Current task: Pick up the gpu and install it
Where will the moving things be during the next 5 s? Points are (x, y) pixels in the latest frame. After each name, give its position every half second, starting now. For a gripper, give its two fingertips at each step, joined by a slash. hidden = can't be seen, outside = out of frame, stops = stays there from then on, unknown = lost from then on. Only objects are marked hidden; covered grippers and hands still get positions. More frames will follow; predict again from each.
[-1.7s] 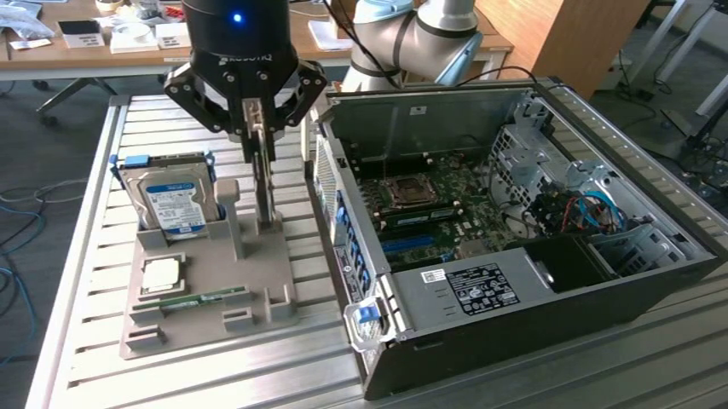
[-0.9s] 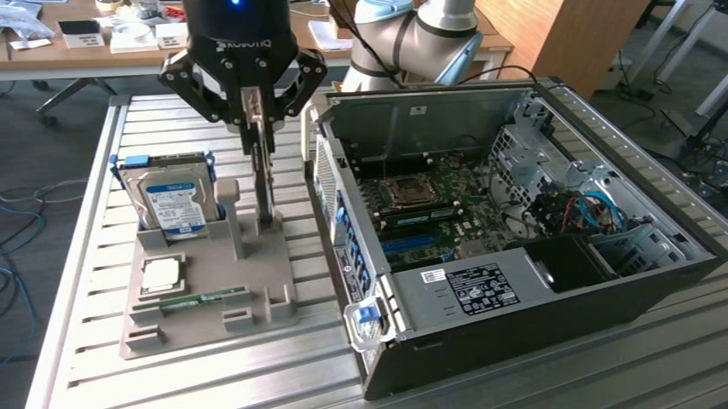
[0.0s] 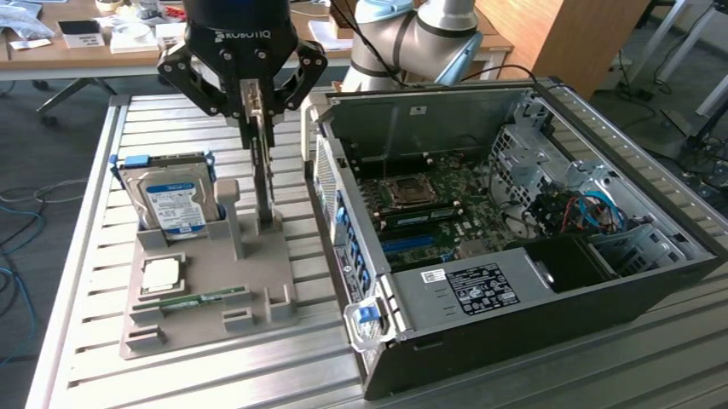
graphics card: (259, 149) (259, 145) (259, 141) (259, 137) (258, 134) (258, 131) (257, 128) (257, 125) (256, 122) (256, 117) (255, 113)
gripper: (267, 143)/(249, 145) (267, 143)/(249, 144) (267, 140)/(249, 141) (266, 134)/(248, 135) (266, 130)/(248, 131) (266, 130)/(248, 131) (266, 129)/(247, 130) (265, 124)/(247, 126) (265, 119)/(246, 120) stops

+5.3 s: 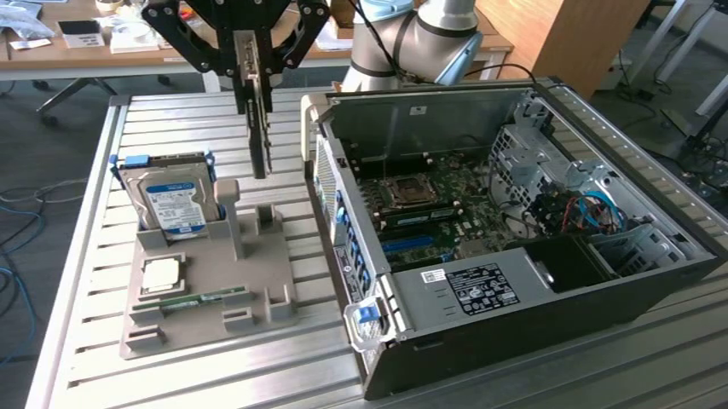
graphics card: (255, 110) (255, 110) (255, 109) (255, 108) (256, 108) (260, 108) (270, 107) (280, 106) (289, 106) (299, 105) (309, 104)
gripper: (264, 109)/(245, 110) (264, 109)/(244, 110) (264, 108)/(244, 110) (263, 107)/(244, 108) (264, 107)/(245, 108) (269, 106)/(250, 108) (278, 106)/(259, 107) (286, 105)/(268, 106) (295, 104)/(277, 105) (304, 103)/(286, 104) (313, 102)/(295, 104)

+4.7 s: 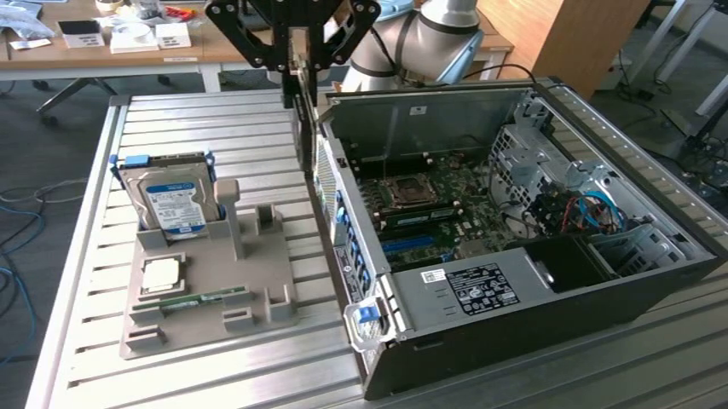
graphics card: (303, 105) (313, 104) (323, 103) (331, 102) (332, 102) (334, 102) (338, 102) (344, 102) (350, 101) (356, 101) (361, 100)
gripper: (308, 103)/(289, 104) (317, 102)/(300, 103) (327, 101)/(309, 102) (335, 101)/(318, 102) (335, 101)/(318, 102) (337, 100)/(320, 101) (341, 100)/(324, 101) (346, 100)/(329, 101) (353, 99)/(336, 100) (359, 98)/(342, 99) (364, 98)/(347, 99)

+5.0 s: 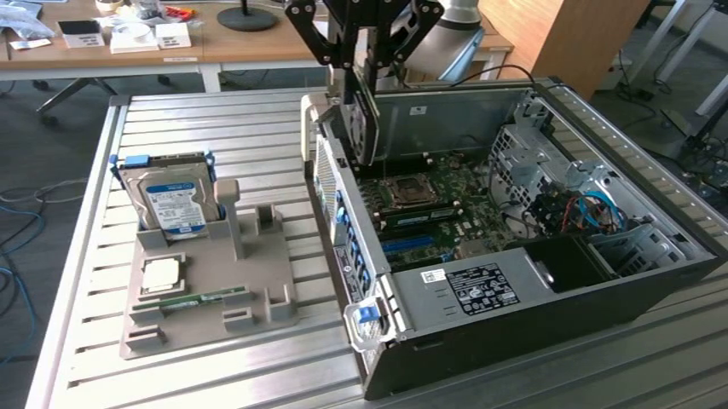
graphics card: (361, 100) (363, 100) (365, 100) (366, 100) (366, 100) (374, 100) (387, 100) (399, 99) (412, 99) (423, 99) (429, 99)
gripper: (364, 98)/(347, 99) (366, 98)/(349, 99) (368, 98)/(351, 99) (368, 98)/(352, 99) (368, 98)/(352, 99) (373, 98)/(357, 99) (387, 97)/(370, 98) (402, 96)/(386, 97) (416, 95)/(401, 96) (428, 94)/(413, 95) (439, 94)/(424, 95)

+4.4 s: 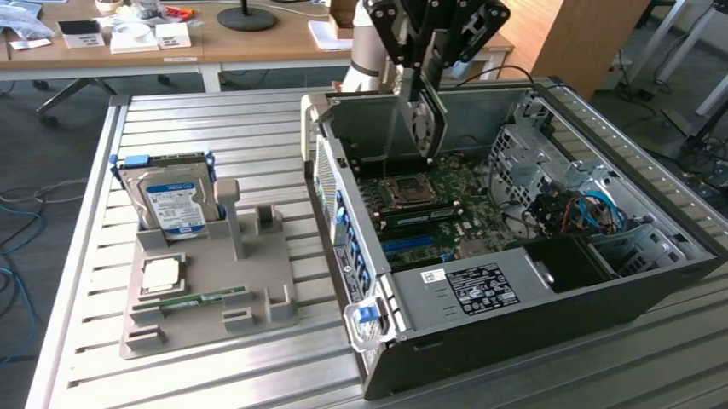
graphics card: (422, 99) (428, 99) (434, 98) (440, 98) (446, 98) (449, 98) (452, 98) (457, 98) (463, 98) (468, 98) (471, 98)
gripper: (426, 95)/(411, 95) (437, 94)/(422, 95) (447, 94)/(432, 95) (451, 94)/(437, 94) (451, 94)/(437, 94) (452, 94)/(438, 94) (456, 93)/(441, 94) (461, 93)/(446, 94) (466, 93)/(452, 93) (473, 92)/(459, 93) (475, 92)/(461, 93)

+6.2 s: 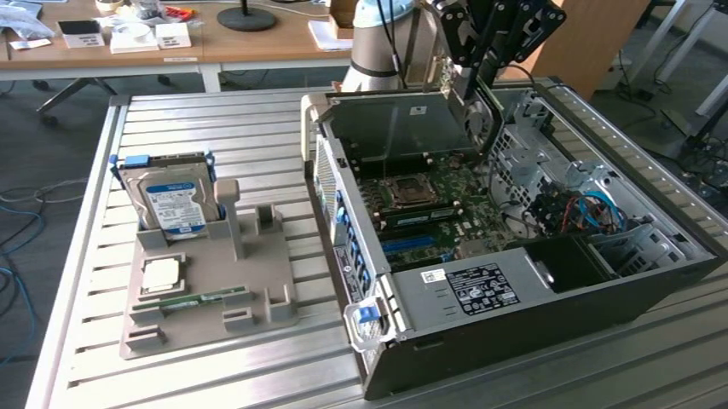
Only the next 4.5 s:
graphics card: (475, 97) (477, 97) (478, 97) (479, 97) (479, 97) (479, 97) (482, 96) (486, 96) (490, 96) (495, 95)
gripper: (478, 92)/(464, 92) (479, 92)/(465, 92) (482, 91)/(468, 92) (482, 91)/(468, 92) (482, 91)/(468, 92) (482, 91)/(468, 92) (484, 91)/(470, 92) (487, 91)/(473, 92) (493, 90)/(479, 91) (499, 90)/(486, 91)

